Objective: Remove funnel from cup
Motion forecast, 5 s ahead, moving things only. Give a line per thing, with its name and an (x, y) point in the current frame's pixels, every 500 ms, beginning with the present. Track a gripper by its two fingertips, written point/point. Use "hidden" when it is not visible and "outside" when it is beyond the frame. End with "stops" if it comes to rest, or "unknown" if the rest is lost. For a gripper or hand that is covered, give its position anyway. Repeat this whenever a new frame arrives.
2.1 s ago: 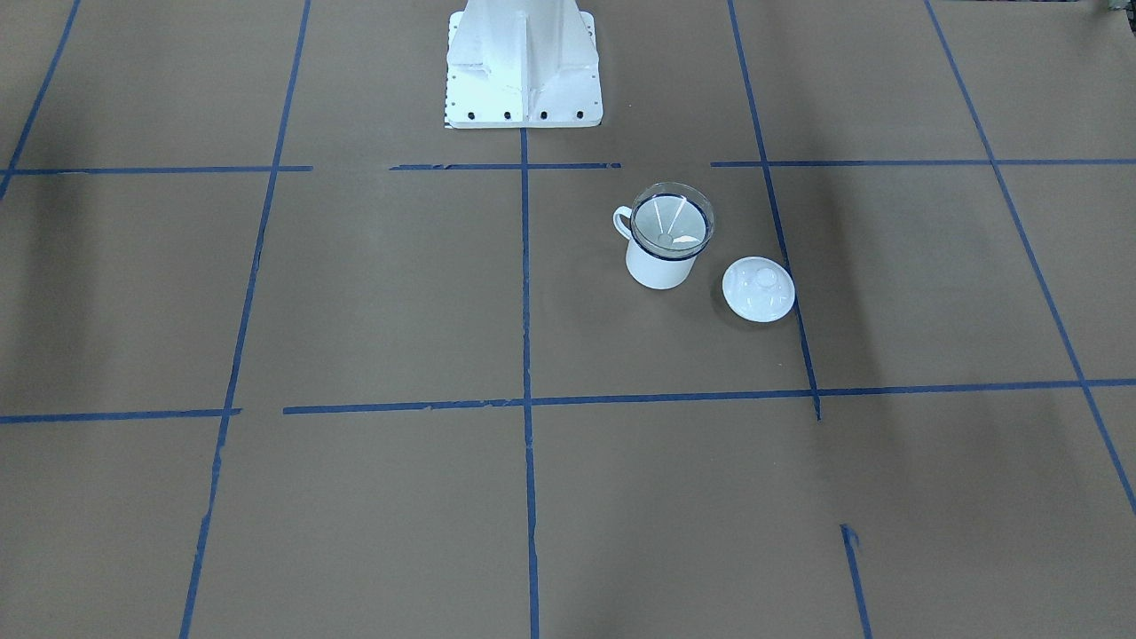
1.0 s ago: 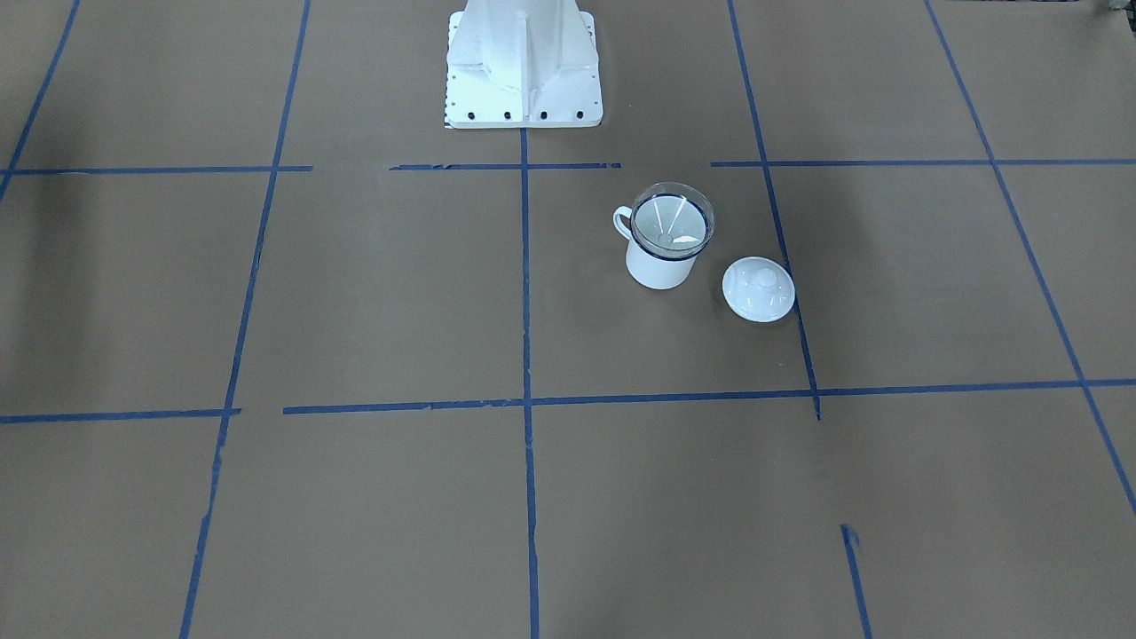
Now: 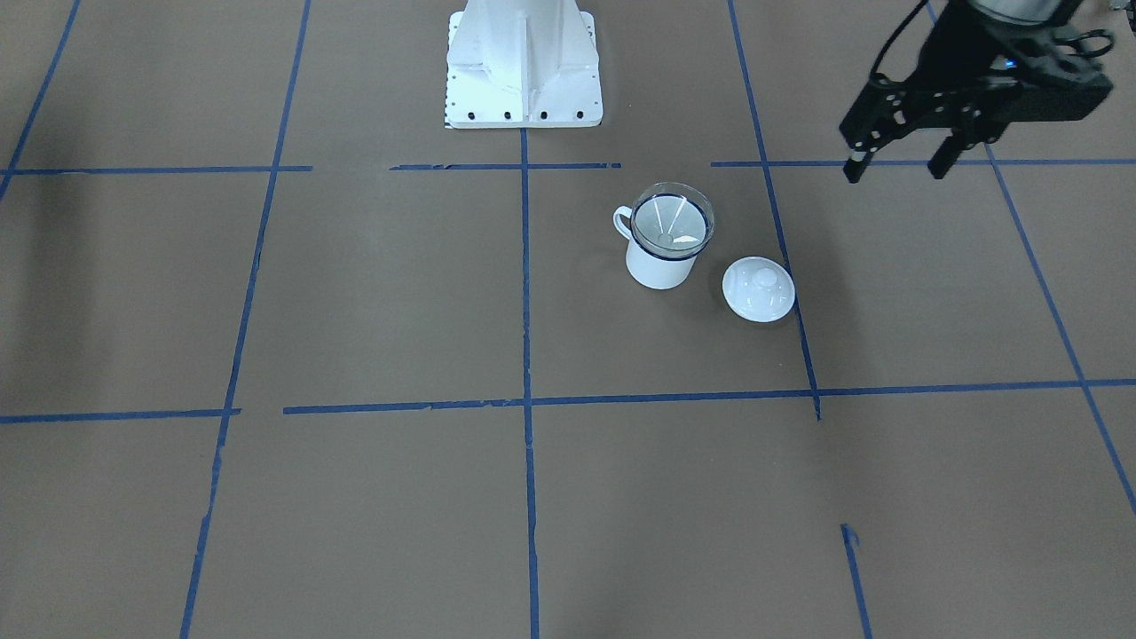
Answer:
clear funnel: (671, 224) (671, 224) (671, 224) (674, 228) (678, 235) (697, 240) (758, 240) (819, 240) (817, 310) (806, 391) (798, 457)
robot's left gripper: (934, 177)/(856, 180) (785, 191)/(713, 196) (706, 209)/(639, 215) (677, 234)/(615, 241) (666, 243)/(622, 247) (646, 228)/(643, 229) (707, 185)/(704, 186) (779, 219)/(776, 219) (863, 368)/(862, 370) (832, 448)/(832, 450) (806, 461)/(806, 462)

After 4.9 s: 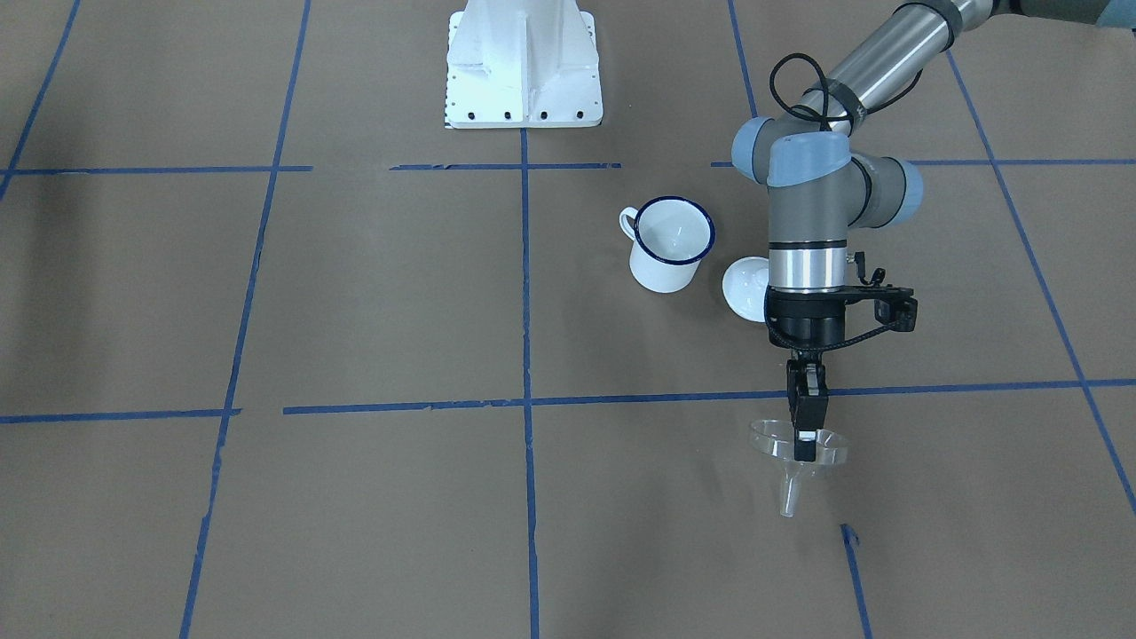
robot's left gripper: (806, 459)/(806, 460) (810, 465)/(810, 466) (811, 462)/(812, 465) (808, 451)/(811, 466) (800, 425)/(795, 451) (813, 345)/(787, 365) (839, 289)/(790, 306) (824, 276)/(769, 287) (798, 274)/(744, 282) (797, 277)/(743, 286) (793, 281)/(746, 290)

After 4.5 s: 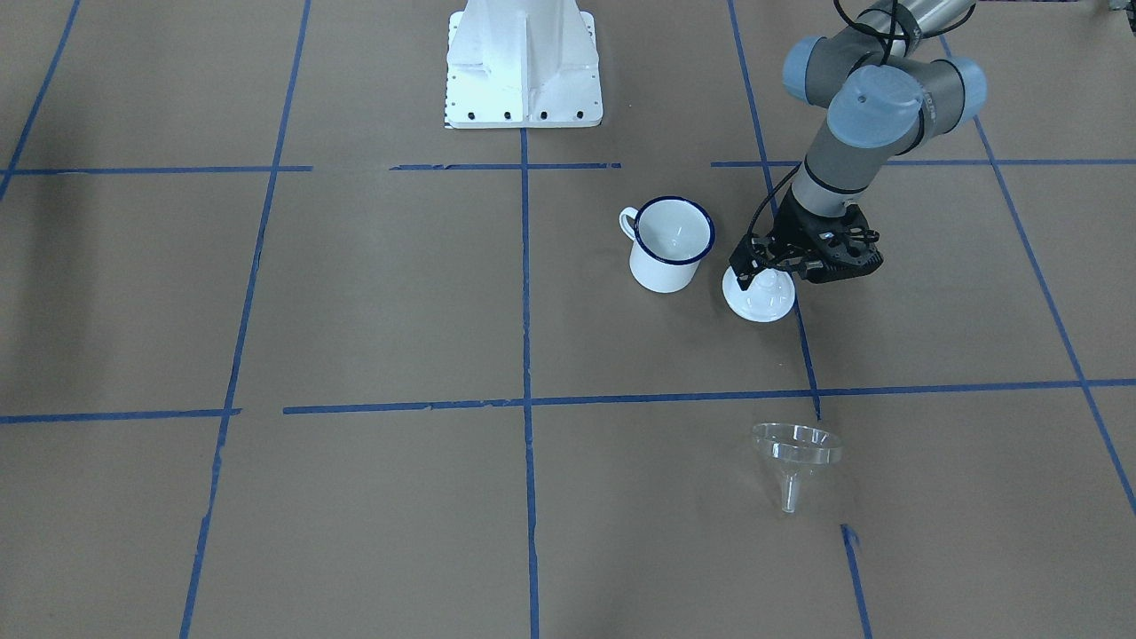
white round lid: (758, 289) (758, 289) (758, 289) (769, 274) (786, 251) (803, 227) (747, 221) (686, 217) stops
robot's left gripper: (797, 277)/(743, 286) (793, 281)/(746, 289) (789, 283)/(748, 291) (779, 285)/(756, 289) (785, 261)/(764, 264) (828, 225)/(803, 229) (762, 190)/(738, 195) (701, 210)/(678, 216) stops

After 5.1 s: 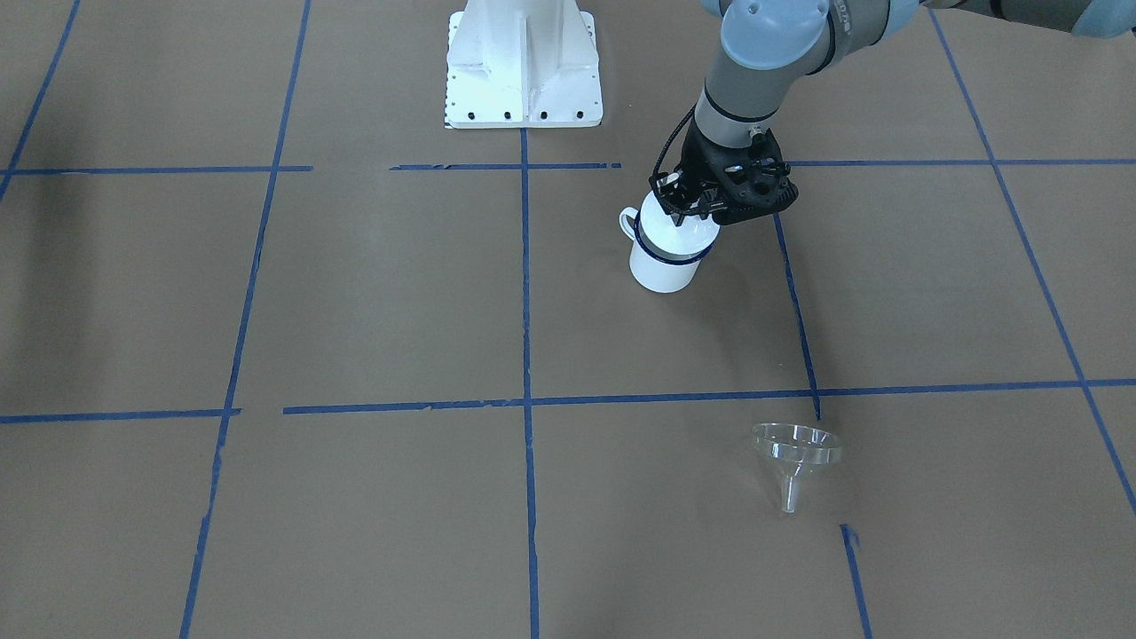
robot's left gripper: (699, 217)/(677, 222) (698, 218)/(676, 223) (697, 221)/(673, 227) (717, 216)/(656, 230) (728, 214)/(666, 227) (802, 230)/(736, 244) (1014, 249)/(933, 265) outside outside outside outside

